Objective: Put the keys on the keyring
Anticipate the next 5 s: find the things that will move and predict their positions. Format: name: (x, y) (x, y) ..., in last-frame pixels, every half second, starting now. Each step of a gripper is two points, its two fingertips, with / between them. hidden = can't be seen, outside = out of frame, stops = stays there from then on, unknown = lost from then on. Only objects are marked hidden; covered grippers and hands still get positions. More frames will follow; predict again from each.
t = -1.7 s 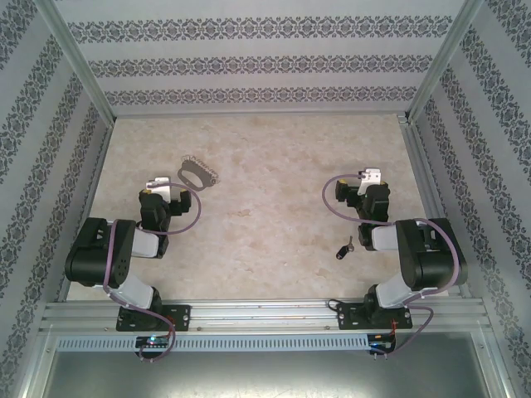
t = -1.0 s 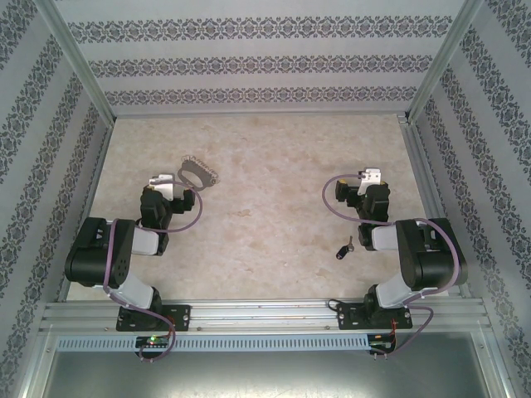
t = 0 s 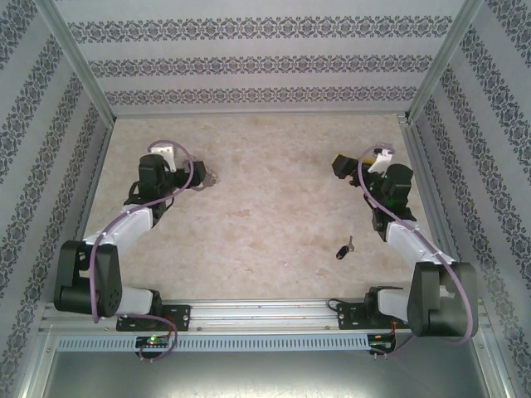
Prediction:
metal keyring holder plate: (197, 172) hidden hidden hidden hidden (241, 199) (245, 198) stops
robot's left gripper: (174, 167)/(200, 164) (204, 178)/(226, 177) (206, 183)/(225, 181) (209, 182)/(227, 181) (228, 185)/(246, 186) (255, 202)/(273, 205) (244, 173)/(270, 177) (223, 168)/(251, 168) stops
robot's right gripper: (337, 154)/(357, 158) (293, 186)/(310, 187) (291, 192)/(310, 194) (291, 191)/(310, 193) (292, 192)/(312, 194) (293, 197)/(316, 199) (286, 203)/(305, 203) (261, 209)/(274, 207) (256, 208)/(266, 206) stops

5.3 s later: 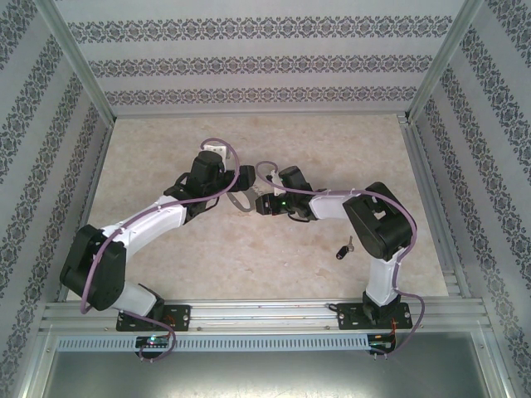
metal keyring holder plate: (246, 196) (244, 196) (243, 196) (244, 196) (244, 196) (245, 196) (260, 193) (273, 183) (269, 175) (279, 181) (281, 188)
robot's left gripper: (223, 170)/(250, 170) (225, 170)/(252, 170) (227, 170)/(253, 170) (228, 171)/(254, 171) (228, 172)/(254, 172) (228, 172)/(254, 172) (226, 169)/(252, 169) (230, 149)/(256, 152) (252, 157)/(264, 163) (267, 164)/(270, 166) (271, 160)/(274, 162)
robot's right gripper: (258, 205)/(267, 204) (254, 208)/(261, 206) (254, 207)/(260, 206) (254, 208)/(259, 207) (256, 208)/(260, 208) (258, 209)/(261, 209) (266, 201)/(266, 201) (282, 168)/(282, 168) (280, 163)/(280, 163) stops

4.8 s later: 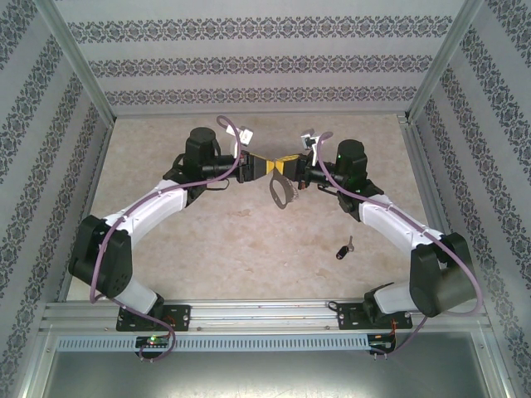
metal keyring holder plate: (283, 189) (279, 186) (275, 182) (276, 182) (275, 182) (271, 182) (271, 182) (272, 182) (275, 186) (276, 189) (278, 185)
robot's right gripper: (277, 163)/(277, 163) (276, 163)/(276, 163) (279, 162)/(279, 162) (280, 162)/(280, 162) (280, 162)/(280, 161) (280, 162)/(280, 162) (299, 154)/(307, 151) (296, 158)/(306, 152) (284, 170)/(287, 165) (279, 167)/(281, 163) (277, 166)/(277, 166)

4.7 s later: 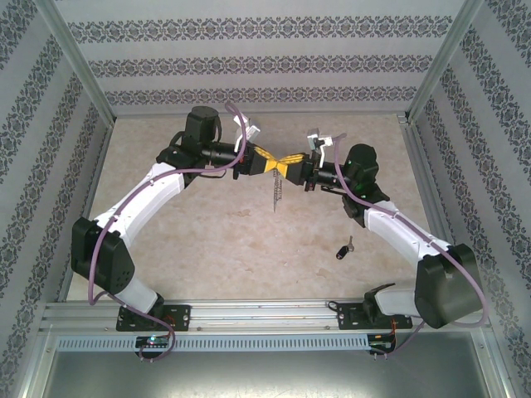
metal keyring holder plate: (277, 189) (279, 182) (281, 175) (278, 169) (278, 168) (280, 174) (285, 177) (277, 182) (282, 186) (286, 188) (288, 184)
robot's left gripper: (276, 164)/(276, 164) (270, 155)/(274, 162) (266, 147)/(270, 151) (274, 145)/(276, 148) (278, 146)/(280, 149) (281, 146)/(282, 147) (284, 153)/(284, 153) (284, 159)/(284, 159) (283, 165)/(283, 166) stops
robot's right gripper: (277, 166)/(278, 164) (282, 162)/(282, 162) (289, 151)/(289, 151) (285, 147)/(285, 147) (284, 147)/(284, 147) (283, 147)/(283, 147) (298, 149)/(302, 144) (296, 157)/(299, 151) (287, 160)/(289, 154) (285, 161)/(286, 157) (285, 167)/(286, 163)

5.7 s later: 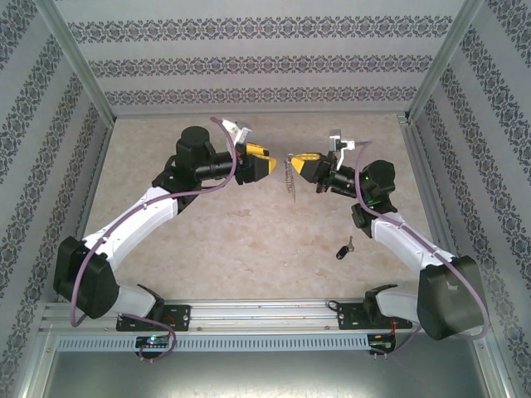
metal keyring holder plate: (290, 178) (290, 178) (285, 176) (284, 176) (287, 178) (293, 185) (282, 186) (273, 181) (267, 189) (269, 193) (271, 191)
robot's left gripper: (269, 154)/(276, 162) (276, 147)/(279, 152) (282, 152)/(283, 155) (286, 154)/(287, 157) (288, 154)/(289, 155) (289, 163)/(289, 163) (282, 166)/(282, 167) (273, 161)/(273, 161) (266, 168)/(266, 168) stops
robot's right gripper: (293, 160)/(293, 160) (292, 157)/(292, 156) (291, 155)/(292, 155) (291, 155)/(291, 155) (291, 155)/(291, 155) (311, 156)/(316, 149) (312, 165)/(318, 159) (320, 163)/(328, 163) (340, 204)/(351, 209) (337, 227)/(349, 231) (336, 234)/(349, 240)

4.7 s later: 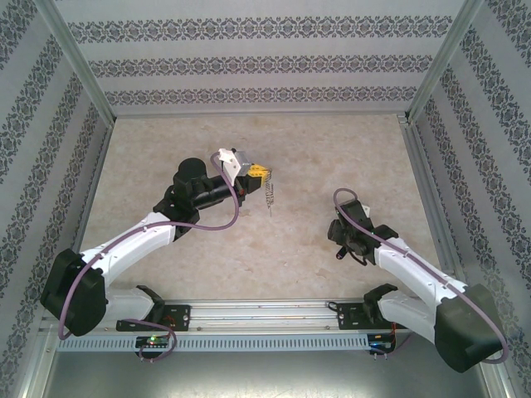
key with black fob: (345, 249) (345, 249) hidden (301, 230) (300, 230) (300, 231) (300, 231) (300, 230) (300, 230) (300, 230) hidden
robot's right gripper: (335, 230)/(349, 234) (337, 238)/(350, 245) (325, 237)/(338, 243) (288, 212)/(300, 215) (302, 223)/(312, 224) (299, 230)/(307, 230) (301, 229)/(307, 230) (305, 227)/(305, 227) (303, 228)/(312, 229) (303, 230)/(310, 229) (307, 229)/(307, 229)

